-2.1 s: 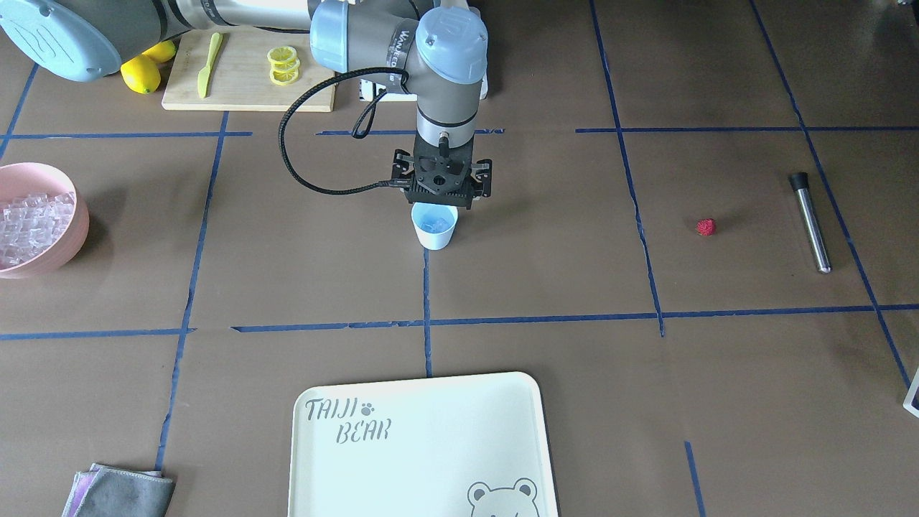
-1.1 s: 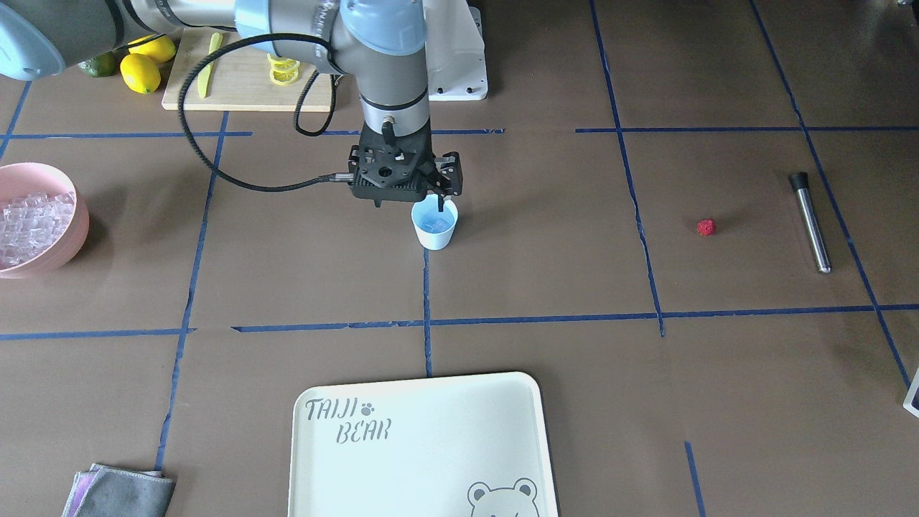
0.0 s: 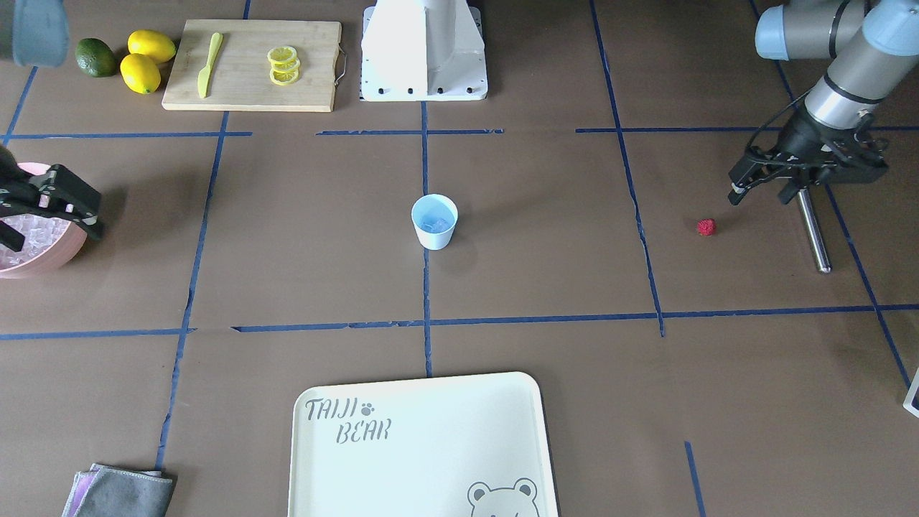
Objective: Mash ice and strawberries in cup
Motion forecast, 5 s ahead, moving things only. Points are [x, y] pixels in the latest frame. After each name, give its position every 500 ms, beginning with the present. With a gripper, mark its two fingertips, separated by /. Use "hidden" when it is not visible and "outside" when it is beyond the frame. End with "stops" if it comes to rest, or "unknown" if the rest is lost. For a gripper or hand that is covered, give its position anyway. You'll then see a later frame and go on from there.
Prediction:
red strawberry: [705, 227] [705, 227] [705, 227] [706, 227] [704, 225] [664, 211] [618, 199] [526, 198] [458, 198] [437, 196] [435, 202]
robot's left gripper: [778, 202]/[732, 204] [745, 218]/[699, 221] [730, 228]/[687, 231] [726, 228]/[685, 232] [714, 231]/[694, 233] [694, 219]/[679, 220] [623, 206]/[606, 208] [536, 207]/[518, 211] [454, 206]/[437, 209] [444, 201]/[427, 204] [445, 204]/[428, 207]
robot's right gripper: [99, 231]/[26, 242] [20, 225]/outside outside outside outside outside outside outside stops

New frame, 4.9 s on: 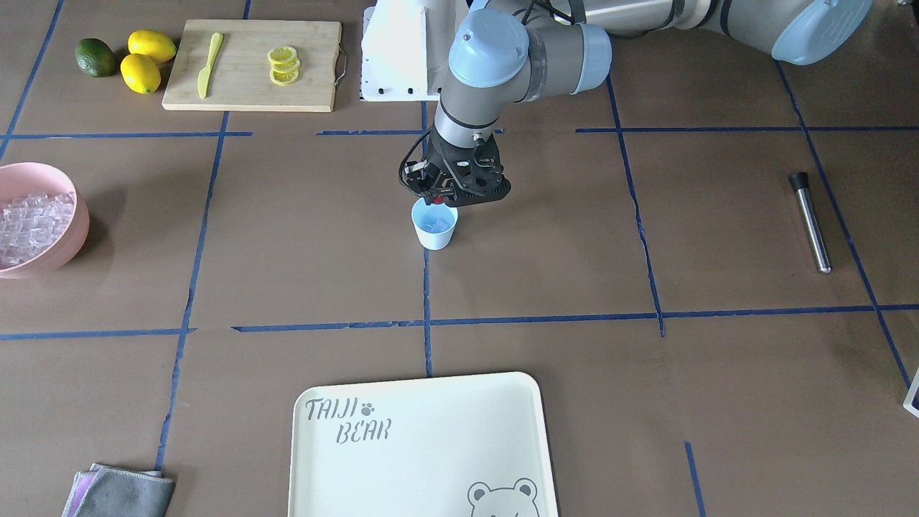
red strawberry: [437, 198] [431, 214] [428, 224] stops
robot's left gripper: [445, 203]/[428, 206] [444, 209]/[426, 212] [460, 207]/[411, 214] [497, 217]/[446, 224] [621, 207]/[566, 208] [759, 190]/[701, 187] [823, 199]/[768, 197] [851, 230]/[800, 228] [859, 240]/[811, 239] [859, 244]/[812, 243] [853, 246]/[808, 247]

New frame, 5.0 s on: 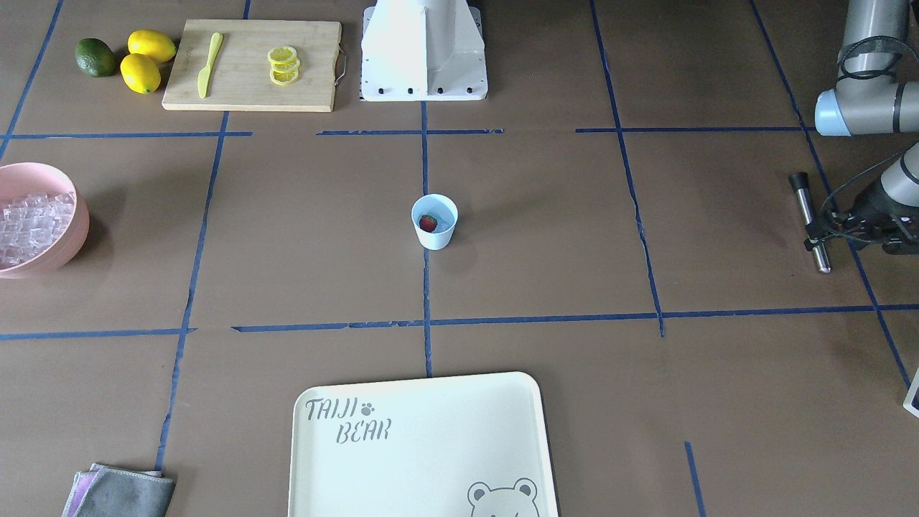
steel muddler with black tip: [811, 223] [811, 223] [811, 223] [809, 221] [798, 212] [787, 204] [718, 192] [653, 165] [604, 129] [537, 101] [463, 102]
robot's left gripper: [853, 246]/[808, 247] [841, 246]/[796, 246] [838, 246]/[797, 245] [811, 243]/[792, 240] [813, 243]/[800, 241] [800, 227]/[785, 224] [734, 230]/[715, 224] [634, 188]/[615, 176] [595, 135]/[578, 117] [532, 113]/[514, 98] [466, 114]/[449, 102]

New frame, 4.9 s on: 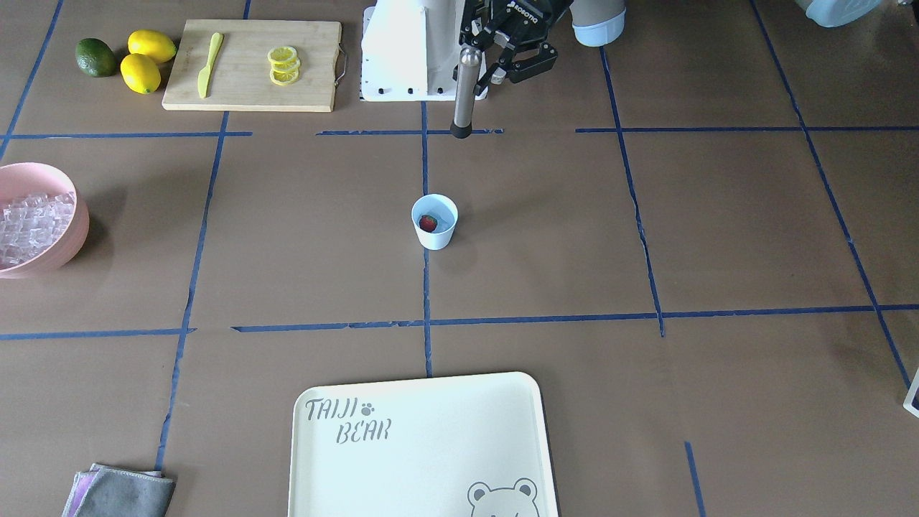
steel muddler with black tip: [465, 92] [456, 128] [446, 164] [442, 181] [440, 192] [436, 202] [435, 206] [436, 207] [437, 204] [440, 185] [442, 165]
robot's left gripper: [470, 102]/[453, 90] [459, 142]/[442, 131] [452, 171]/[435, 160] [451, 189]/[435, 179] [446, 197]/[430, 188] [444, 207]/[428, 198] [442, 211]/[426, 202] [443, 212]/[427, 204] [443, 214]/[428, 205] [445, 211]/[429, 202] [450, 172]/[433, 161]

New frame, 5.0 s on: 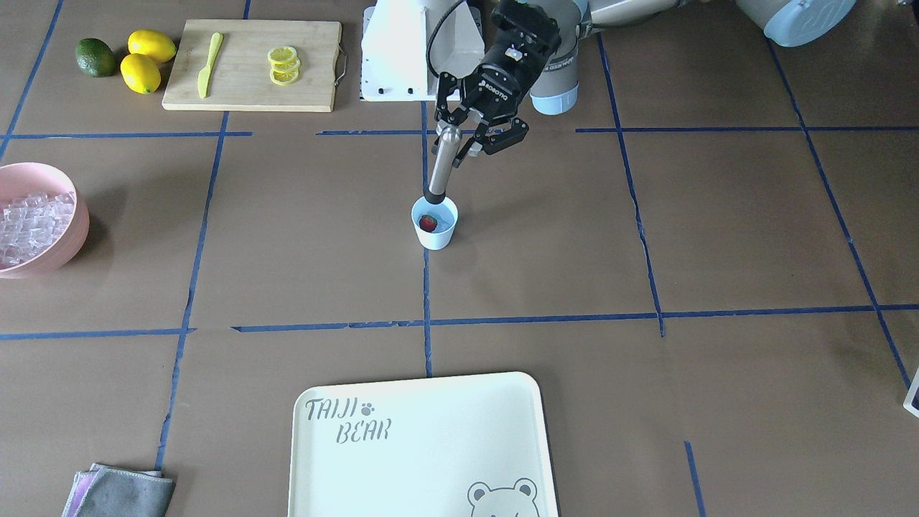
steel muddler with black tip: [442, 165] [493, 187] [544, 209] [609, 219] [686, 219] [764, 218] [801, 217] [823, 216] [825, 218] [819, 222] [814, 225]
robot's left gripper: [450, 171]/[433, 160] [455, 145]/[436, 131] [520, 211]/[503, 198] [644, 258]/[630, 252] [732, 246]/[720, 245] [784, 242]/[770, 242] [824, 241]/[809, 241] [838, 237]/[823, 237] [839, 237]/[824, 237] [852, 234]/[814, 236] [862, 234]/[812, 235]

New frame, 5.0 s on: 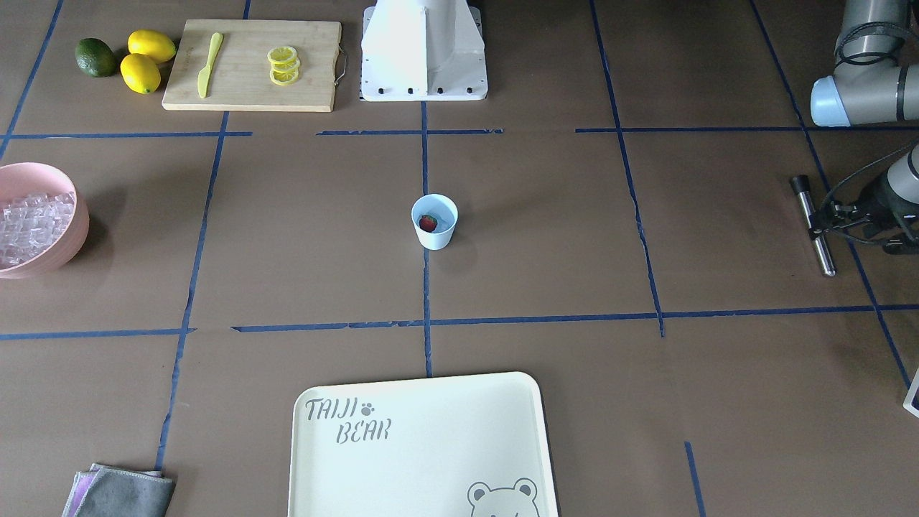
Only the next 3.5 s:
robot's left gripper: [862, 233]/[812, 235] outside/[876, 215] outside outside outside stops

